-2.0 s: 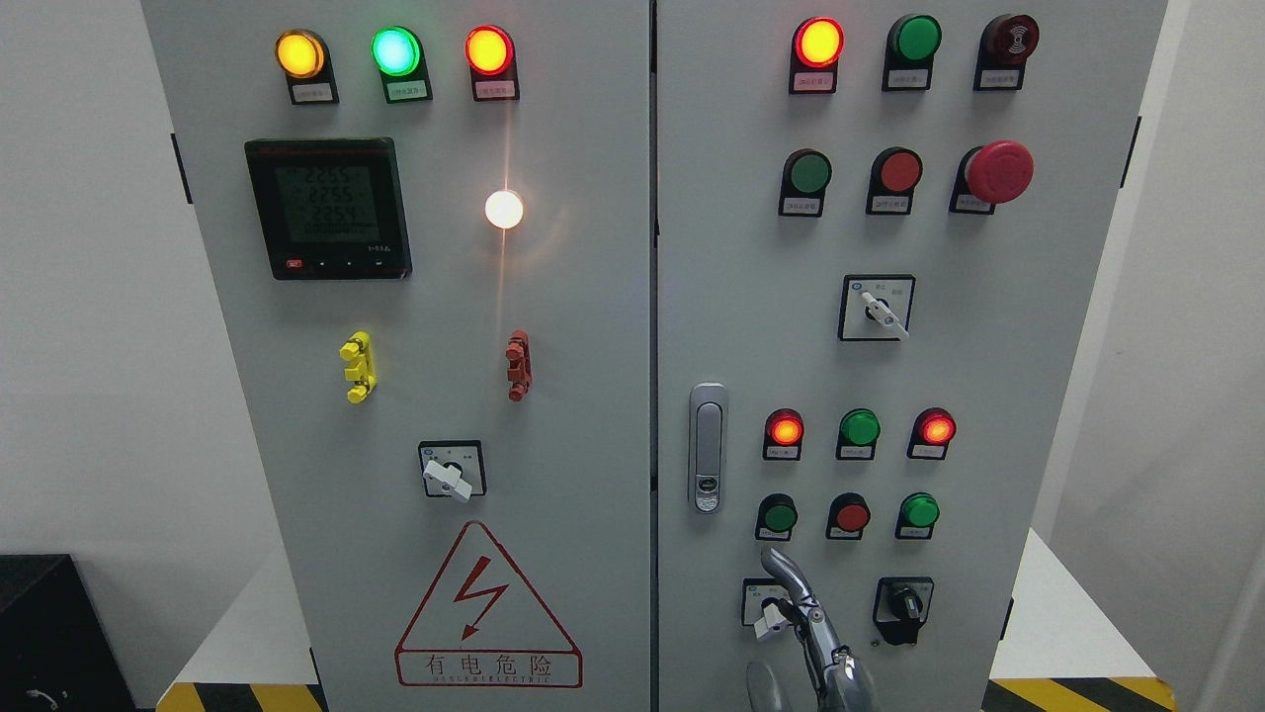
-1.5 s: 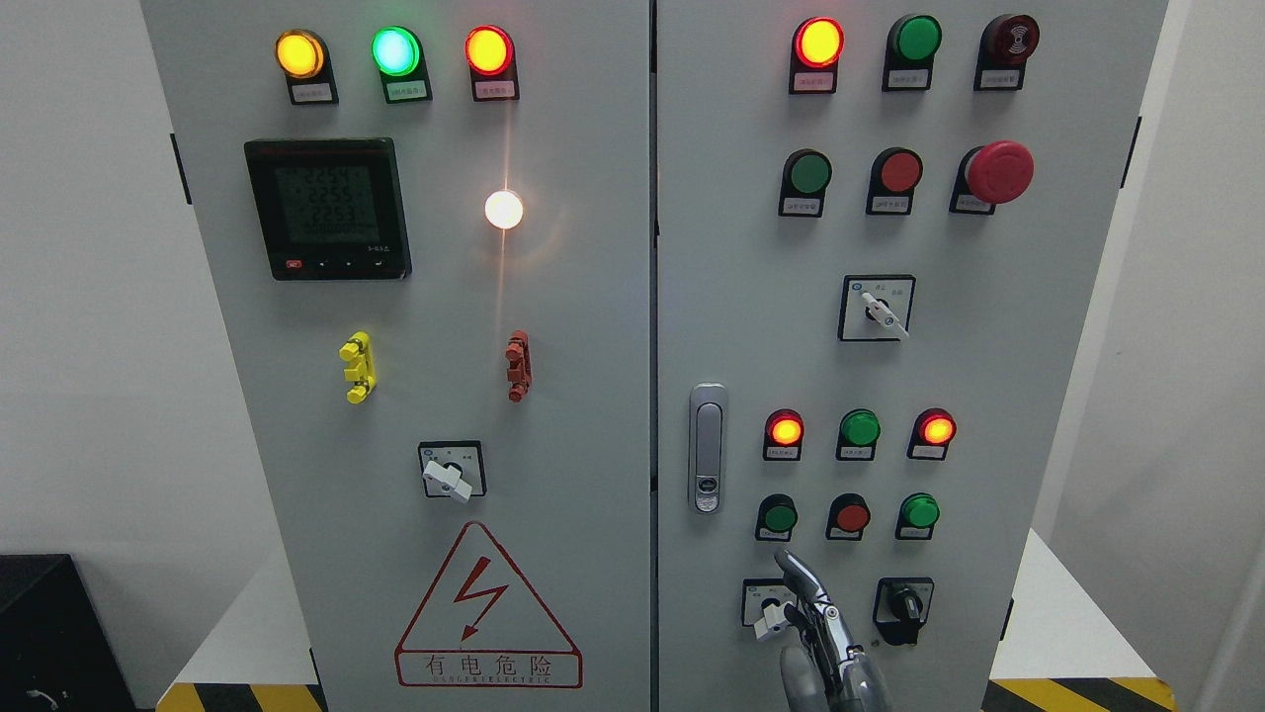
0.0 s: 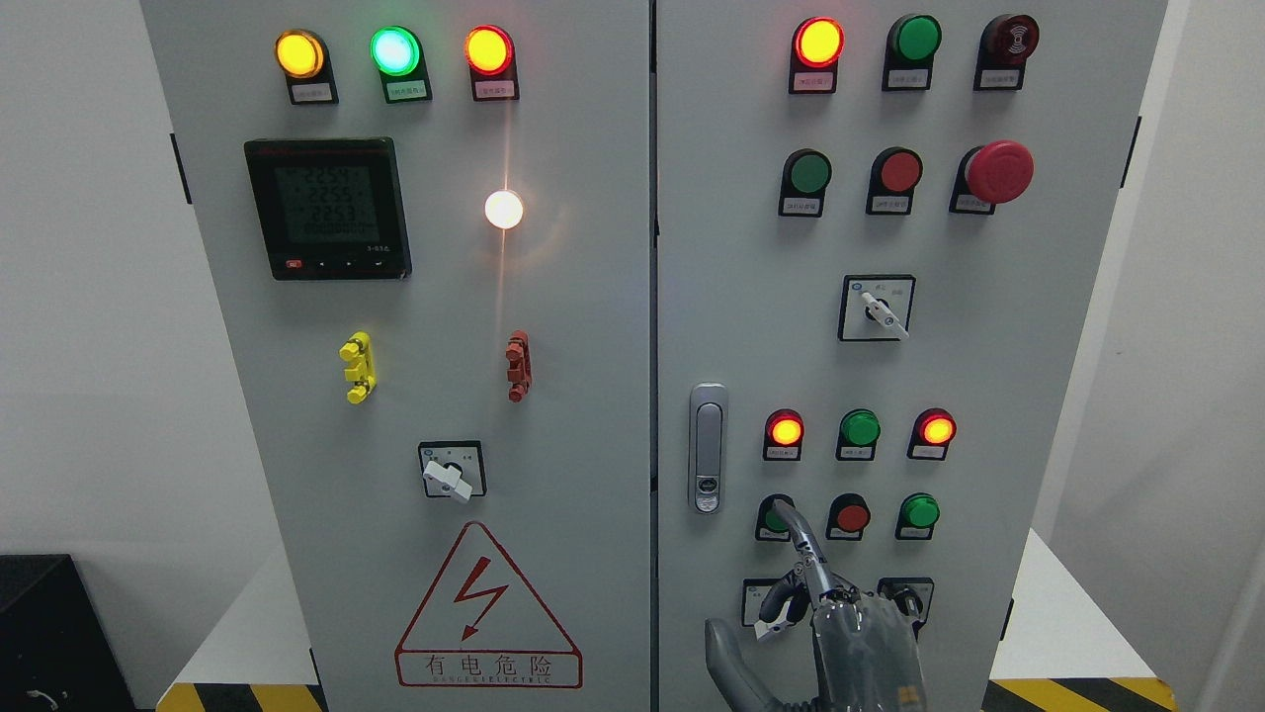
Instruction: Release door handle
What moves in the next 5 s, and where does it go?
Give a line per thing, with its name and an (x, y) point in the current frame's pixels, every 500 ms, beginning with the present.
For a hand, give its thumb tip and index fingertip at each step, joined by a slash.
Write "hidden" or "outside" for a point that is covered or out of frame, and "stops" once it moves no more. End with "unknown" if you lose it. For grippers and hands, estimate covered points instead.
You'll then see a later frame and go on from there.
robot hand: (715, 625)/(779, 504) (689, 618)/(742, 497) (674, 614)/(716, 492) (673, 605)/(707, 485) stops

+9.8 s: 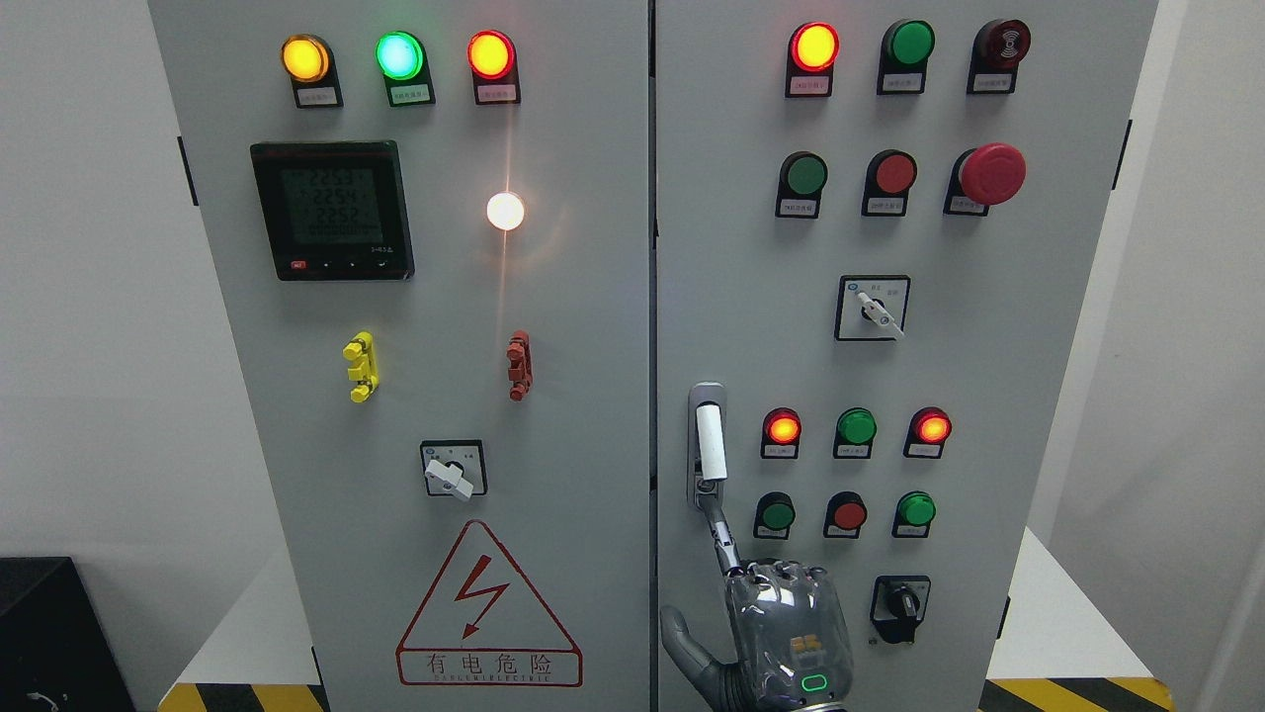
robot hand: (668, 611)/(704, 492) (668, 611)/(704, 494) (666, 611)/(704, 496) (668, 601)/(704, 499) (668, 595)/(706, 502) (670, 597)/(706, 506) (676, 593)/(710, 530) (674, 579)/(715, 542) (672, 564)/(721, 554) (682, 527)/(735, 529) (686, 499)/(749, 528)

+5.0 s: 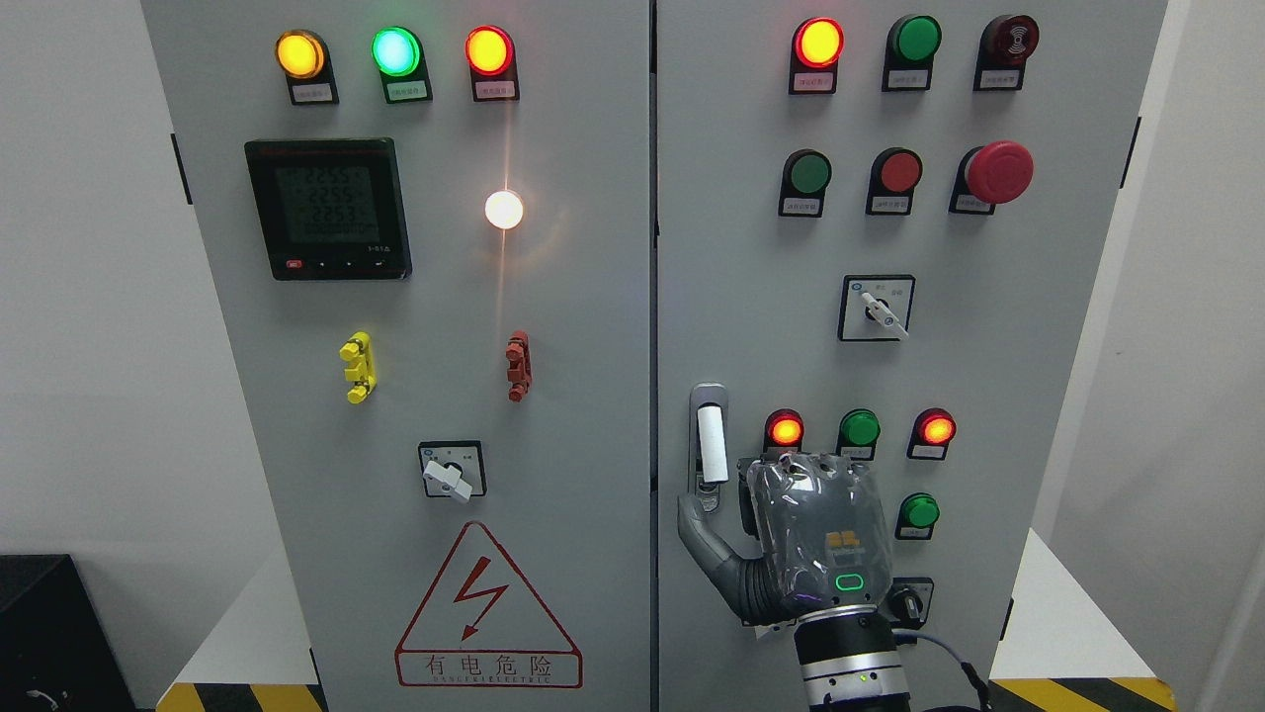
robot hand: (686, 498)/(749, 528) (686, 486)/(749, 517) (685, 478)/(748, 509) (686, 475)/(750, 504) (688, 474)/(751, 502) (689, 473)/(751, 502) stops

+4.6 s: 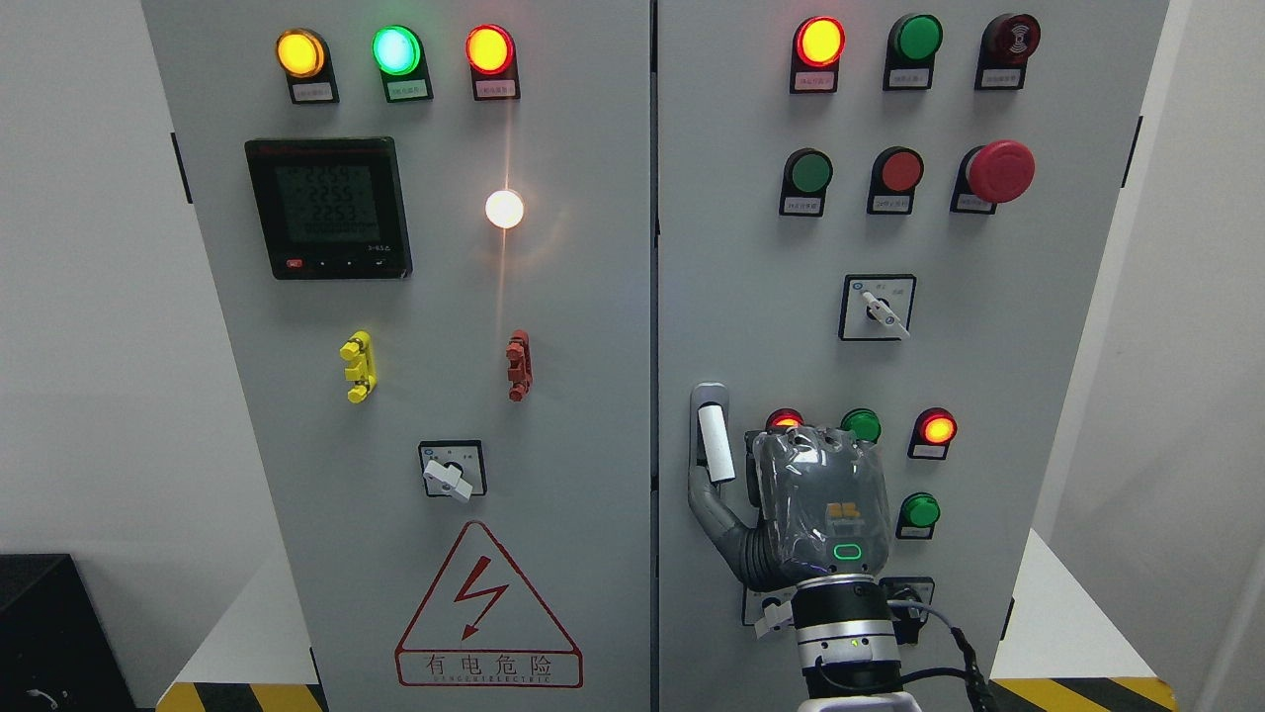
robot hand: (696, 469)/(755, 502) (698, 469)/(757, 504) (700, 470)/(759, 507) (702, 471)/(762, 508) (705, 470)/(766, 507) (709, 469)/(769, 504) (713, 468)/(772, 501) (718, 466)/(775, 498) (723, 465)/(778, 495) stops

